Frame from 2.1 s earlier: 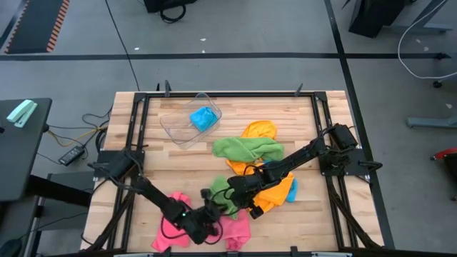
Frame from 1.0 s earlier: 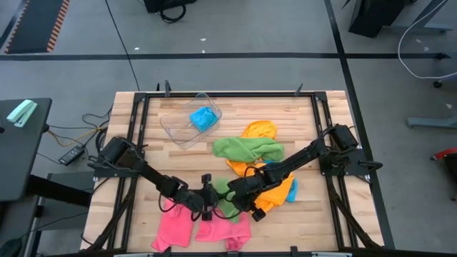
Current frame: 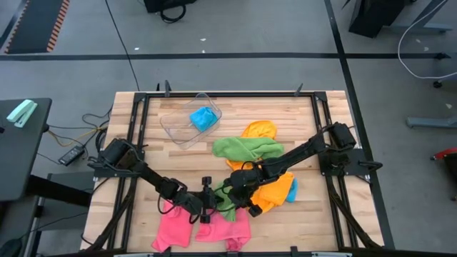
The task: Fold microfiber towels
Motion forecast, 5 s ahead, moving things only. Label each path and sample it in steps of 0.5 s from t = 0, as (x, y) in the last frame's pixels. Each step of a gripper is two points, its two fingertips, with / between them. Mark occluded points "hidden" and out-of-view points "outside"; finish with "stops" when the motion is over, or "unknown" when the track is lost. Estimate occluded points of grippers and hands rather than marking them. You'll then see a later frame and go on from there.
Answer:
small green towel: (226, 201) (224, 198) (224, 196) (223, 196) (221, 197) (218, 196) (217, 193) (217, 193) stops
robot's left gripper: (223, 199)/(223, 200) (223, 202)/(223, 202) (225, 205)/(225, 205) (221, 210)/(221, 211) (219, 211)/(218, 213) (216, 202)/(216, 203) (213, 204)/(213, 204) stops
robot's right gripper: (232, 212)/(231, 210) (228, 205)/(227, 203) (228, 205)/(227, 203) (228, 205)/(227, 203) (227, 207)/(226, 205) (222, 204)/(221, 202) (218, 197)/(217, 195) (217, 194)/(216, 192) (218, 193)/(217, 187) (218, 193)/(216, 185) (219, 188)/(217, 179)

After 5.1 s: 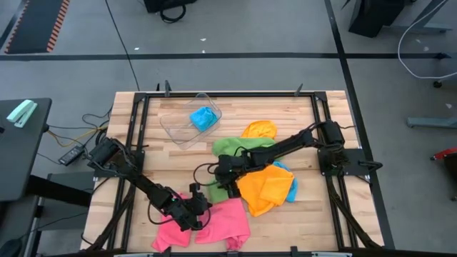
robot's left gripper: (212, 205)/(212, 206) (211, 211)/(211, 211) (219, 200)/(219, 203) (219, 193)/(219, 195) (215, 191)/(216, 193) (215, 192)/(216, 194) (215, 192)/(216, 195) (214, 193)/(215, 195) (214, 192)/(215, 196) (214, 197)/(215, 201) (216, 181)/(218, 187)
robot's right gripper: (219, 189)/(216, 180) (218, 192)/(215, 183) (220, 191)/(218, 181) (220, 194)/(217, 181) (218, 187)/(215, 174) (220, 200)/(215, 187) (225, 194)/(222, 182) (222, 195)/(218, 182) (226, 195)/(223, 183) (226, 198)/(222, 185) (231, 198)/(228, 185)

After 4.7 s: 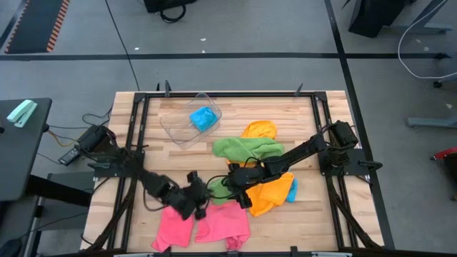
small green towel: (222, 191) (223, 190) (223, 190) (224, 190) (224, 190) (223, 190) (221, 189) (217, 188) (214, 187) (211, 184) (211, 168)
robot's left gripper: (214, 190)/(215, 194) (216, 178)/(218, 186) (215, 179)/(218, 187) (217, 176)/(218, 184) (216, 177)/(217, 185) (215, 178)/(218, 187) (216, 182)/(217, 190) (215, 189)/(215, 190) (209, 185)/(209, 185) (206, 181)/(206, 181) (208, 163)/(208, 163)
robot's right gripper: (227, 198)/(224, 185) (234, 203)/(229, 189) (238, 211)/(233, 197) (241, 209)/(236, 196) (239, 205)/(234, 193) stops

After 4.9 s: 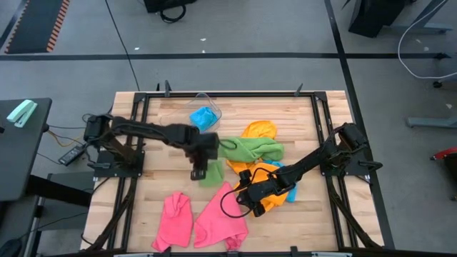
small green towel: (211, 173) (211, 148) (208, 136) (205, 123) (203, 114) (205, 116) stops
robot's left gripper: (207, 168)/(207, 169) (207, 143)/(207, 144) (199, 119)/(199, 119) (197, 111)/(197, 111) (198, 114)/(198, 114) (200, 115)/(201, 117) (200, 113)/(204, 119) (202, 104)/(205, 112) (206, 99)/(207, 105) (214, 133)/(213, 139) (210, 189)/(210, 196)
robot's right gripper: (239, 203)/(235, 190) (239, 202)/(235, 189) (240, 201)/(236, 188) (241, 202)/(238, 189) (242, 203)/(239, 189) (242, 203)/(240, 190) (242, 203)/(240, 190) (242, 203)/(240, 190) (244, 201)/(242, 188) (244, 194)/(242, 183) (244, 196)/(241, 184)

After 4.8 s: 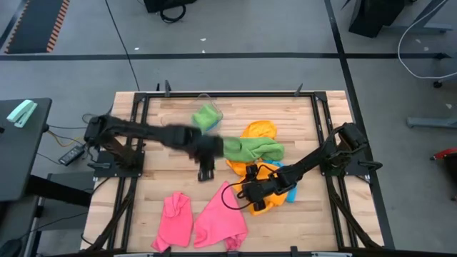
narrow pink towel: (174, 223) (174, 223) (174, 223) (174, 223) (174, 223) (174, 223) (175, 222) (185, 214) (204, 197) (221, 181) (228, 180)
robot's left gripper: (214, 165)/(215, 172) (207, 209)/(208, 215) (196, 216)/(197, 221) (174, 209)/(178, 216) (170, 213)/(173, 219) (168, 219)/(168, 219) (176, 210)/(176, 210) (195, 196)/(195, 196) (206, 174)/(206, 174) (222, 162)/(223, 164) (231, 161)/(231, 163)
robot's right gripper: (243, 195)/(241, 183) (244, 202)/(240, 190) (245, 208)/(241, 196) (246, 214)/(242, 202) (246, 215)/(242, 202) (246, 215)/(242, 203) (243, 217)/(239, 205) (243, 222)/(236, 210) (243, 223)/(238, 209) (235, 216)/(232, 202) (235, 196)/(238, 183)

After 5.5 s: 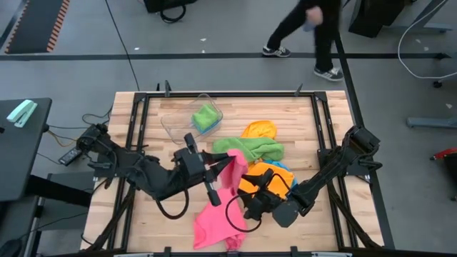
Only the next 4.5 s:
narrow pink towel: (232, 172) (235, 166) (235, 171) (239, 175) (239, 178) (236, 180) (234, 183) (228, 185) (220, 188) (213, 190)
robot's left gripper: (235, 153)/(236, 154) (236, 146)/(237, 148) (237, 149)/(238, 151) (238, 151)/(238, 152) (238, 155)/(239, 156) (233, 160)/(234, 161) (229, 164)/(229, 164) (223, 177)/(223, 177) (201, 179)/(201, 180) (201, 176)/(201, 177)
robot's right gripper: (234, 187)/(239, 174) (236, 175)/(244, 164) (236, 178)/(244, 167) (246, 186)/(255, 175) (248, 190)/(253, 182) (248, 196)/(250, 192) (247, 192)/(248, 189) (237, 202)/(238, 200) (211, 213)/(210, 210) (212, 213)/(211, 210)

